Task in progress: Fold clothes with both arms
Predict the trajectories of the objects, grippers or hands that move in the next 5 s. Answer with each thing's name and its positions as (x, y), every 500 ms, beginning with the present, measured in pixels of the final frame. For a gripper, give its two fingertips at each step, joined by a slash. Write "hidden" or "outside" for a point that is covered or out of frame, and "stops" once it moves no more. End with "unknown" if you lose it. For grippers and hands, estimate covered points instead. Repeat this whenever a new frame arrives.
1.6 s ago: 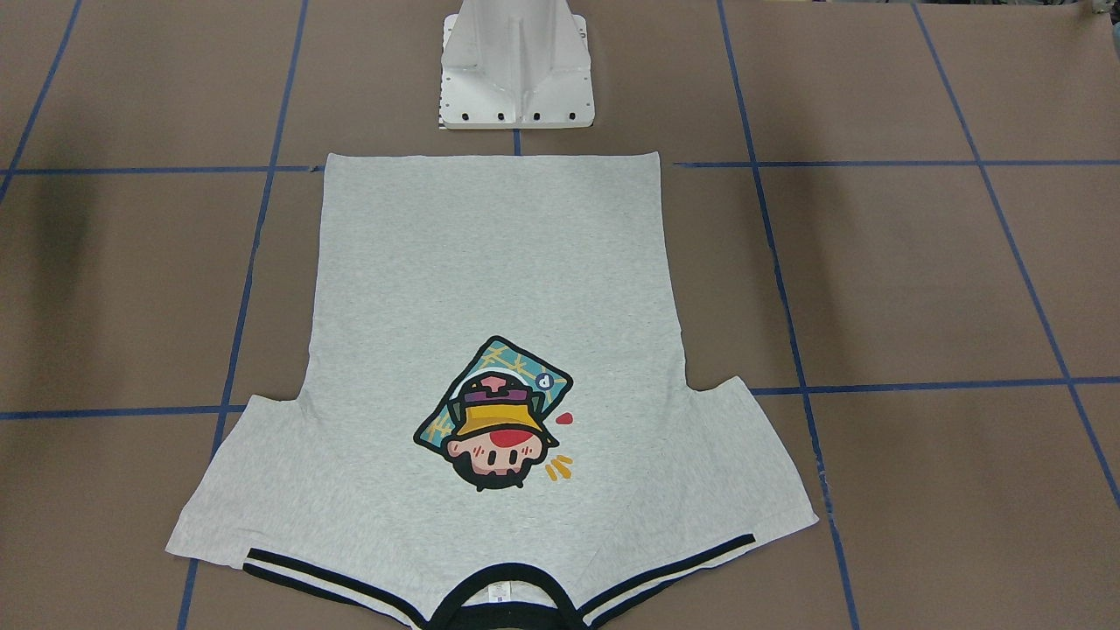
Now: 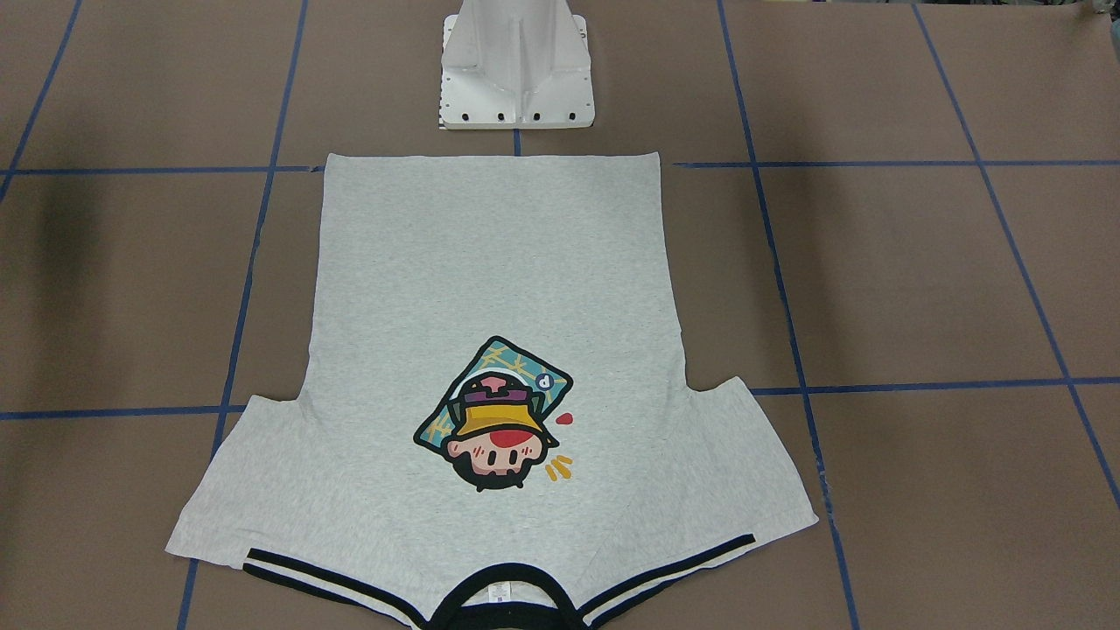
robot's right gripper: outside (42, 405)/outside (140, 486)/(67, 492) (200, 540)/(134, 535) (210, 554)/(149, 546) (200, 556)/(160, 550) (199, 550)/(198, 549) (299, 532)/(298, 532) (370, 546)/(369, 545) (371, 564)/(370, 564) (400, 570)/(370, 564)

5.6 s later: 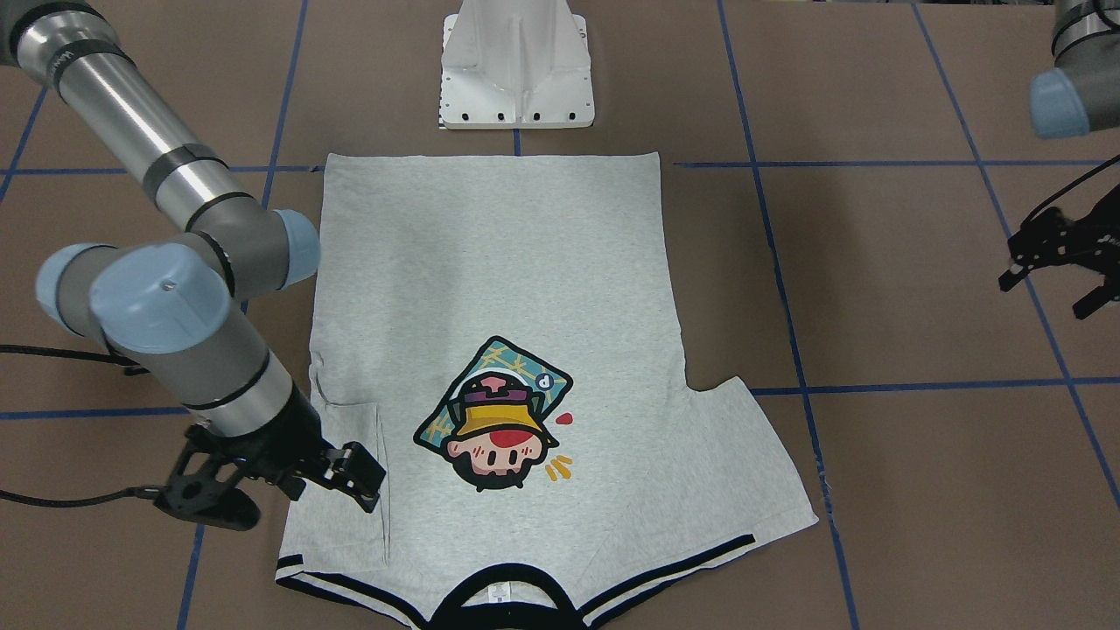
robot's left gripper: (1059, 323)/(990, 298) (942, 405)/(882, 392) (886, 480)/(829, 474) (835, 506)/(783, 503) (807, 506)/(777, 505) (811, 509)/(785, 508) (818, 514)/(794, 514) (806, 515)/(806, 515) (757, 511)/(757, 511) (616, 481)/(615, 481) (612, 515)/(611, 515)
robot's right gripper: (358, 498)/(291, 488) (229, 377)/(169, 376) (159, 284)/(105, 287) (152, 278)/(98, 281) (150, 280)/(94, 286) (147, 281)/(91, 287) (145, 281)/(89, 287) (143, 281)/(86, 286) (134, 281)/(77, 287) (126, 286)/(69, 291) (126, 288)/(69, 292)

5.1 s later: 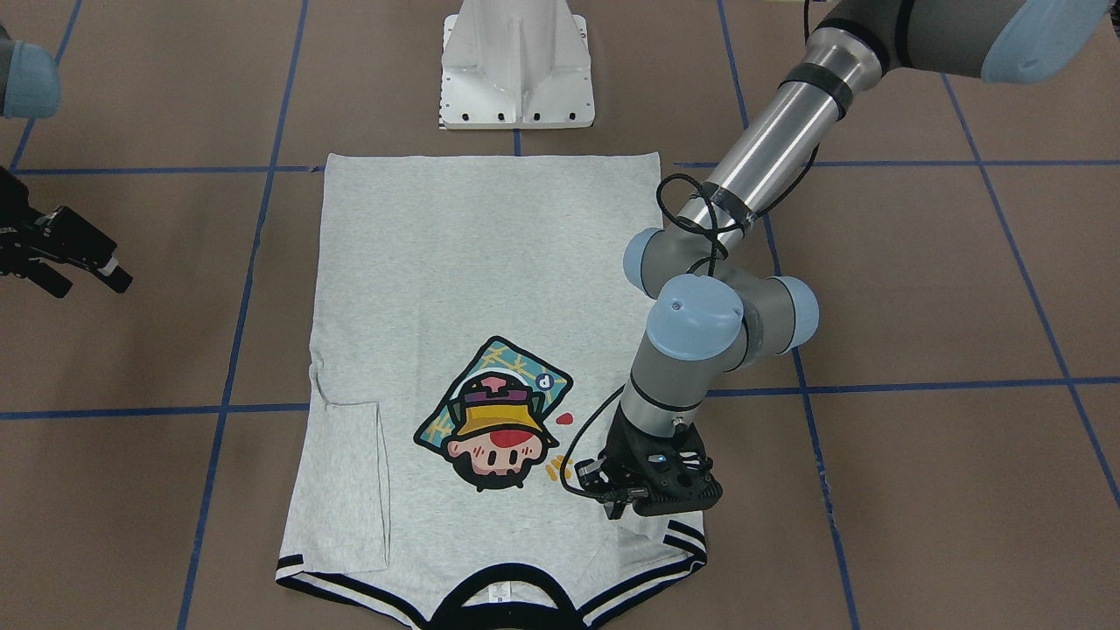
robot's left gripper: (612, 518)/(611, 518) (616, 522)/(602, 523) (649, 450)/(603, 450) (640, 304)/(595, 297) (645, 239)/(597, 230) (644, 233)/(596, 223) (644, 232)/(597, 221) (643, 230)/(595, 219) (644, 231)/(596, 220) (638, 225)/(590, 215) (614, 155)/(572, 151)
robot's right gripper: (126, 288)/(69, 293) (129, 290)/(72, 295) (199, 287)/(148, 283) (316, 239)/(267, 224) (352, 201)/(314, 179) (352, 180)/(320, 156) (351, 165)/(323, 144) (343, 163)/(324, 148) (342, 162)/(326, 150) (337, 155)/(337, 155) (338, 150)/(338, 150)

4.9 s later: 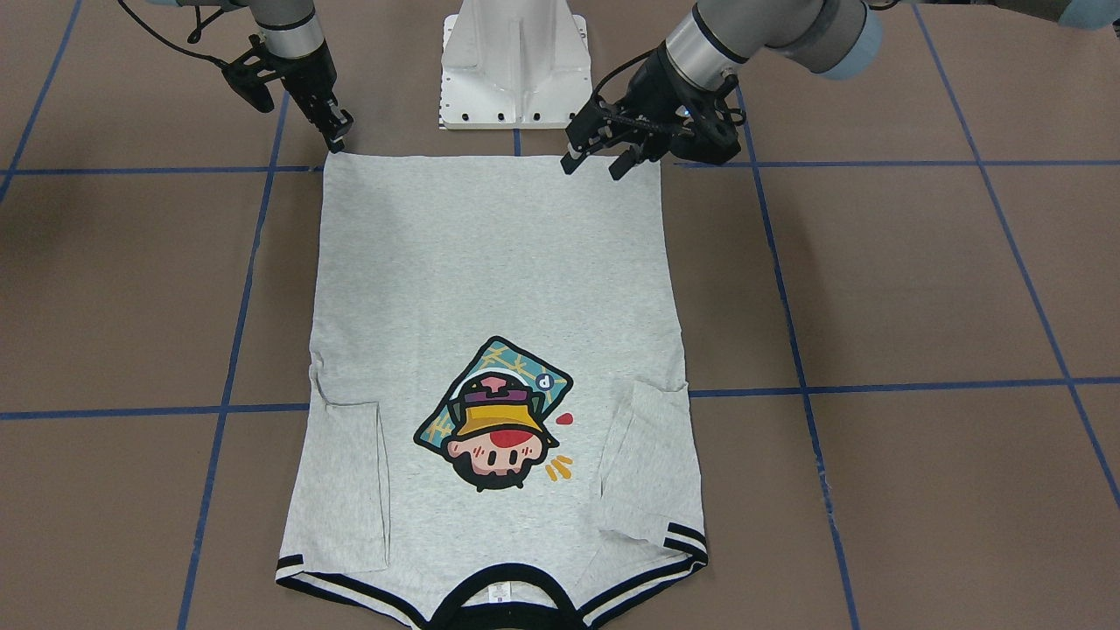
grey printed T-shirt: (495, 392) (495, 392) (495, 392) (495, 392) (495, 392) (495, 392) (496, 385) (499, 365) (502, 345) (501, 339) (501, 353)
robot's left gripper: (611, 163)/(568, 158) (649, 131)/(610, 139) (669, 140)/(635, 154) (669, 146)/(640, 158) (665, 150)/(641, 161) (658, 155)/(646, 160) (648, 153)/(648, 153) (637, 117)/(636, 117) (641, 78)/(641, 78) (643, 77)/(643, 77) (654, 182)/(654, 182)
robot's right gripper: (338, 151)/(338, 151) (339, 148)/(339, 148) (336, 151)/(336, 151) (333, 152)/(333, 152) (333, 152)/(333, 152) (333, 153)/(333, 153) (334, 152)/(334, 152) (340, 134)/(340, 134) (346, 94)/(346, 94) (316, 118)/(316, 118) (295, 217)/(295, 217)

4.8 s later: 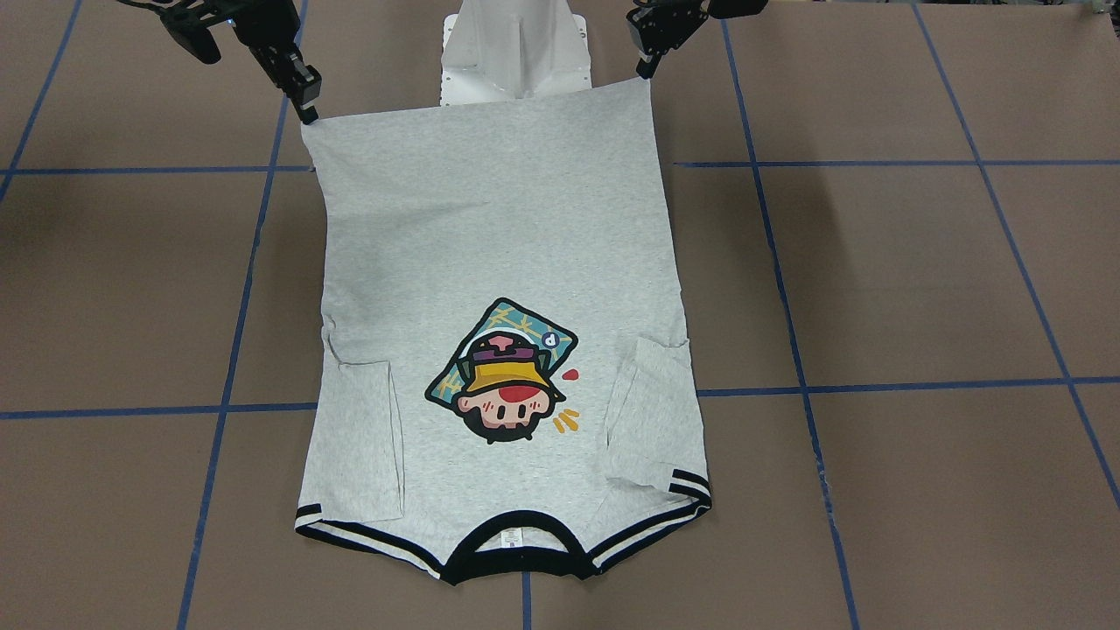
grey printed T-shirt: (501, 338) (502, 376) (504, 414) (504, 425) stops
robot's left gripper: (644, 123)/(644, 123) (679, 288)/(678, 288) (716, 376)/(716, 376) (721, 428)/(721, 428) (725, 457)/(725, 457) (739, 468)/(729, 471) (767, 485)/(750, 489) (757, 467)/(739, 471) (744, 448)/(724, 451) stops
robot's right gripper: (300, 170)/(300, 170) (279, 294)/(279, 294) (267, 403)/(267, 403) (282, 468)/(282, 468) (277, 500)/(277, 500) (292, 511)/(278, 501) (295, 447)/(267, 429) (329, 368)/(301, 348) (341, 336)/(314, 313) (338, 327)/(312, 302) (329, 324)/(306, 300)

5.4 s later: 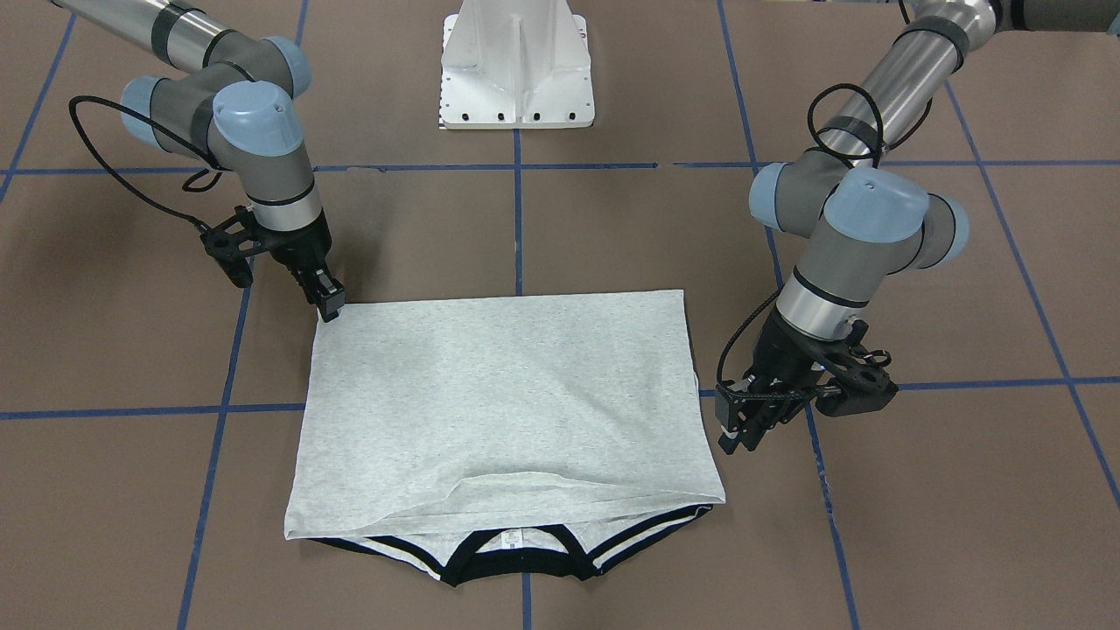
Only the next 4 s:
grey printed T-shirt: (504, 429) (499, 422) (488, 393) (463, 317) (438, 240) (432, 222) stops
robot's left gripper: (745, 447)/(725, 450) (747, 447)/(727, 450) (745, 445)/(725, 448) (733, 400)/(713, 400) (716, 328)/(693, 327) (655, 244)/(624, 243) (628, 207)/(583, 206) (632, 213)/(586, 219) (634, 227)/(596, 234)
robot's right gripper: (330, 319)/(316, 303) (329, 306)/(329, 306) (320, 240)/(320, 239) (365, 92)/(365, 92) (384, 32)/(371, 25) (374, 118)/(334, 90) (314, 245)/(272, 215) (285, 276)/(241, 245) (292, 286)/(247, 254)

